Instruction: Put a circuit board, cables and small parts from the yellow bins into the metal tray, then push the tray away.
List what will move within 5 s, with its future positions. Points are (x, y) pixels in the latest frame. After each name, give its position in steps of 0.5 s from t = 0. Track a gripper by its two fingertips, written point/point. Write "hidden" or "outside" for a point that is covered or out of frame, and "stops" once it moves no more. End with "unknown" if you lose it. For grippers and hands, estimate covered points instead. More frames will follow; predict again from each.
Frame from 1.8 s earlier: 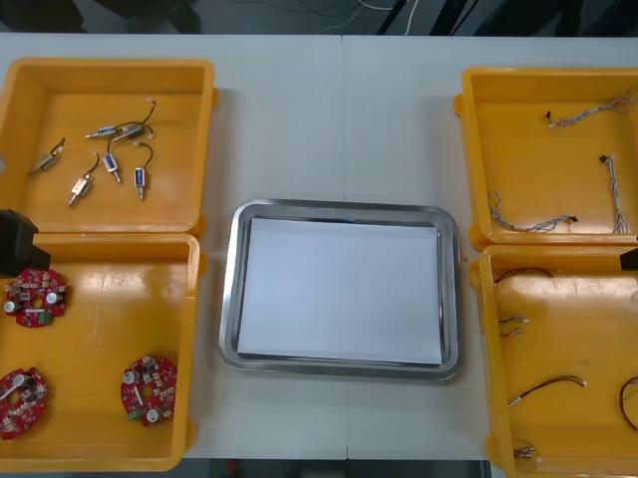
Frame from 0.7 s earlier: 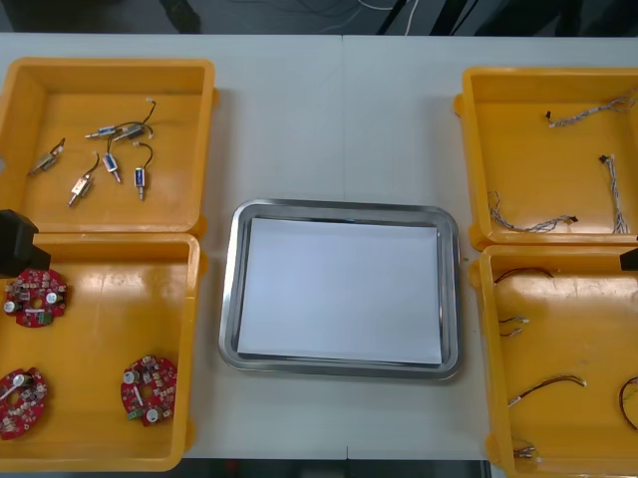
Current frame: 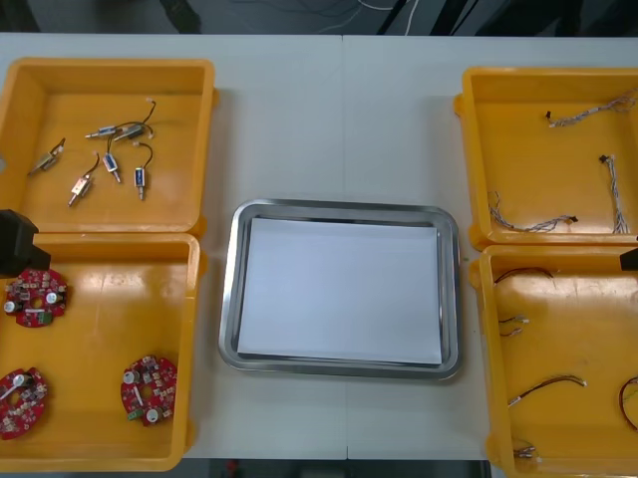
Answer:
left gripper: (48, 265)/(40, 249) (48, 265)/(40, 249) (48, 265)/(40, 249) (48, 265)/(40, 249) (48, 265)/(40, 249) (48, 265)/(40, 249) (48, 267)/(40, 251) (42, 271)/(34, 255) (21, 276)/(13, 260) (23, 292)/(15, 277) (31, 320)/(23, 305)

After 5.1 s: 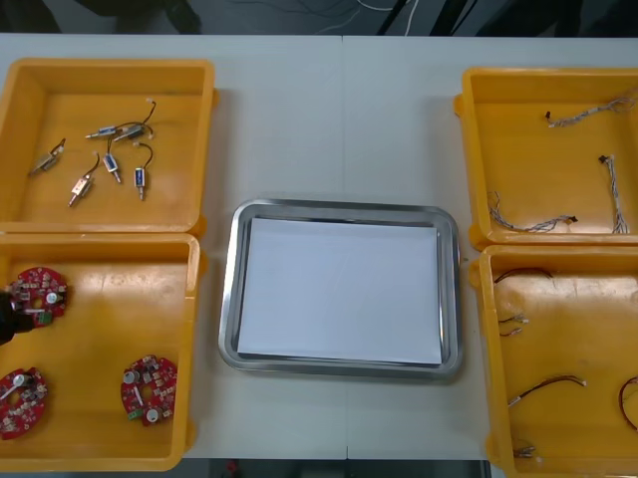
red round circuit board: (18, 403) (18, 403) (18, 403) (18, 403) (18, 403) (18, 402) (19, 398) (19, 393) (24, 388) (43, 379) (61, 370)
red, black and yellow cable: (630, 406) (630, 406) (630, 406) (630, 406) (630, 406) (630, 405) (630, 401) (629, 397) (627, 390) (619, 371) (610, 353)
left gripper: (32, 326)/(24, 311) (33, 346)/(25, 331) (34, 359)/(26, 345) (37, 366)/(28, 352) (41, 372)/(32, 359) (44, 376)/(36, 365) (43, 370)/(37, 361) (42, 364)/(37, 357) (45, 358)/(42, 353) (65, 351)/(62, 345) (85, 343)/(82, 337)
right gripper: outside outside (636, 376)/(636, 365) (633, 378)/(636, 365) (625, 382)/(630, 369) (619, 379)/(624, 368) (618, 375)/(622, 364) (617, 370)/(620, 361) (614, 363)/(616, 355) (602, 344)/(604, 336) (589, 325)/(591, 317)

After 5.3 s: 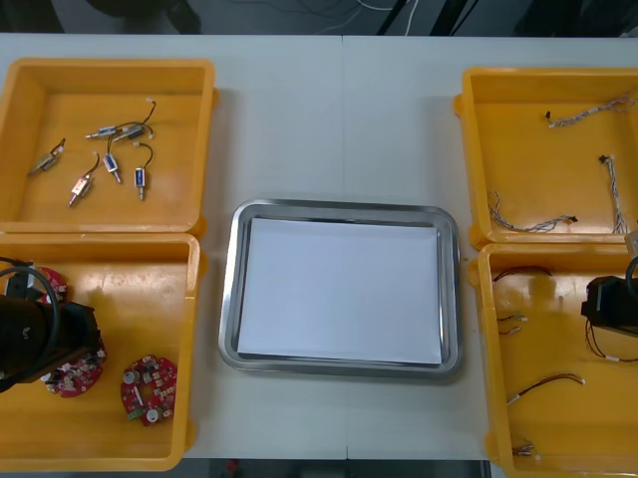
left gripper: (97, 339)/(94, 333) (105, 340)/(98, 327) (102, 332)/(93, 316) (80, 326)/(70, 309) (73, 328)/(63, 311) (70, 337)/(59, 321) (70, 335)/(59, 320) (76, 341)/(66, 327) (74, 343)/(67, 333) (69, 345)/(66, 339) (58, 336)/(55, 330)
right gripper: (582, 314)/(584, 306) (581, 306)/(583, 298) (565, 303)/(576, 289) (594, 299)/(604, 284) (627, 286)/(635, 274) outside (632, 336)/(617, 303) (625, 354)/(608, 313) (615, 361)/(601, 320) (604, 367)/(593, 328) (601, 362)/(593, 335)

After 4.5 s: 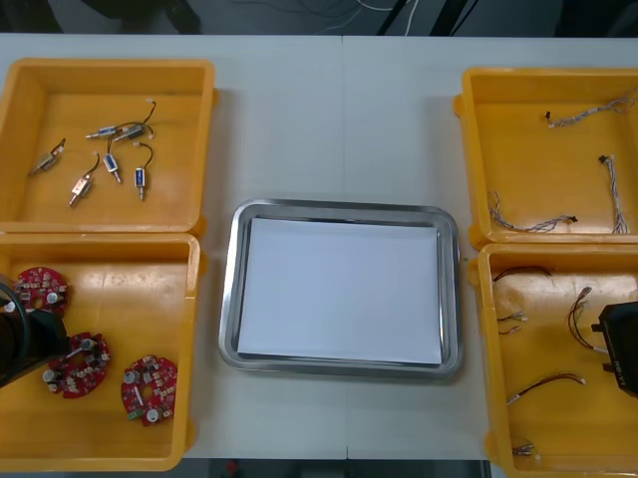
red round circuit board: (77, 365) (67, 360) (57, 354) (70, 337) (98, 312) (135, 294) (185, 286) (230, 294) (274, 303) (275, 306) (276, 310)
red, black and yellow cable: (598, 334) (597, 335) (596, 337) (604, 337) (616, 335) (622, 333) (618, 328) (588, 304) (558, 281) (544, 286) (530, 291)
left gripper: (69, 345)/(66, 339) (58, 336)/(55, 330) (48, 328)/(45, 322) (62, 310)/(59, 304) (91, 286)/(89, 280) (130, 269)/(128, 262) (183, 261)/(181, 254) (230, 272)/(228, 265) (276, 284)/(274, 277) (277, 288)/(275, 281) (279, 291)/(277, 284)
right gripper: (604, 367)/(593, 328) (601, 362)/(593, 335) (597, 356)/(593, 343) outside outside outside outside outside (575, 275)/(572, 265) (557, 277)/(554, 267) (539, 278)/(536, 268)

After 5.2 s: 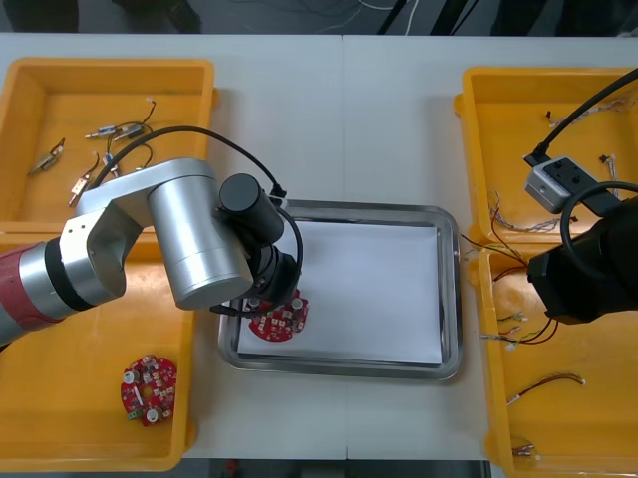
red, black and yellow cable: (524, 293) (524, 293) (523, 294) (484, 300) (460, 301) (435, 302) (411, 304) (400, 317) (393, 331) (389, 333) (386, 332)
left gripper: (279, 293)/(277, 286) (284, 297)/(277, 280) (269, 270)/(262, 251) (217, 232)/(210, 210) (174, 229)/(166, 204) (130, 226)/(122, 199) (87, 223)/(78, 193) (77, 201)/(68, 172) (70, 183)/(62, 155) (75, 180)/(68, 154) (83, 182)/(77, 157)
right gripper: (531, 279)/(529, 269) (531, 279)/(529, 269) (530, 280)/(528, 270) (492, 292)/(490, 282) (470, 295)/(468, 286) (447, 298)/(445, 290) (425, 302)/(423, 294) (411, 314)/(409, 306) (402, 325)/(401, 317) (399, 328)/(398, 316) (396, 328)/(395, 312)

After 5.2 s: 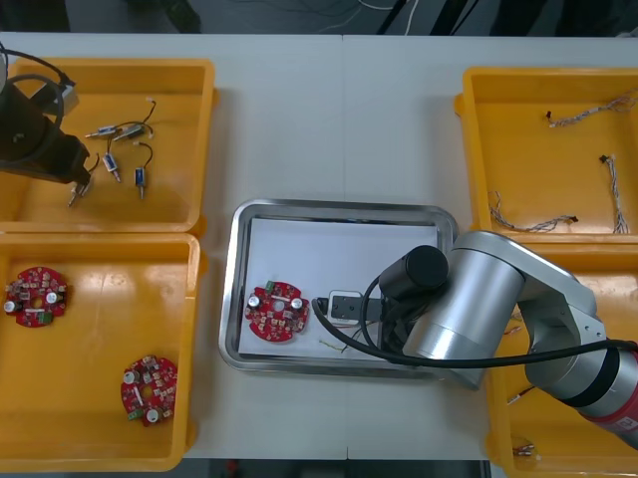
small metal solenoid with wire: (82, 185) hidden hidden hidden hidden (88, 183) (102, 176) (127, 181) (171, 196) (226, 218) hidden
left gripper: (87, 182)/(81, 158) (88, 186)/(82, 166) (90, 191)/(84, 173) (90, 192)/(84, 179) (89, 190)/(82, 182) (94, 187)/(87, 179) (108, 181)/(100, 173) (133, 185)/(125, 178) (177, 200)/(168, 192) (232, 222)/(223, 214) (264, 243)/(255, 235)
right gripper: (395, 329)/(394, 310) (410, 304)/(405, 284) (425, 280)/(417, 258) (447, 248)/(436, 227) (488, 205)/(476, 188) (557, 169)/(550, 154) (601, 157)/(599, 139) (611, 173)/(620, 139) (616, 175)/(629, 138) (617, 167)/(630, 134) (610, 184)/(618, 153)

